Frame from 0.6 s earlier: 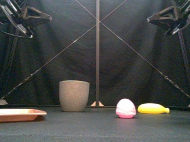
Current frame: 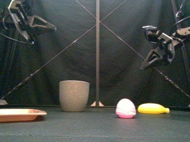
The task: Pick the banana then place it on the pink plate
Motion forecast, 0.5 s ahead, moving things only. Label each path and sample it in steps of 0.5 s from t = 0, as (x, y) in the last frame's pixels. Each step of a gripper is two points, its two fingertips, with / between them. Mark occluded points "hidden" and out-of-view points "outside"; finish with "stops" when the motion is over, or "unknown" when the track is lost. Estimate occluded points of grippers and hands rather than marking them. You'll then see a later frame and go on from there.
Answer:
right gripper: (141, 68)/(142, 69) (148, 80)/(151, 85)

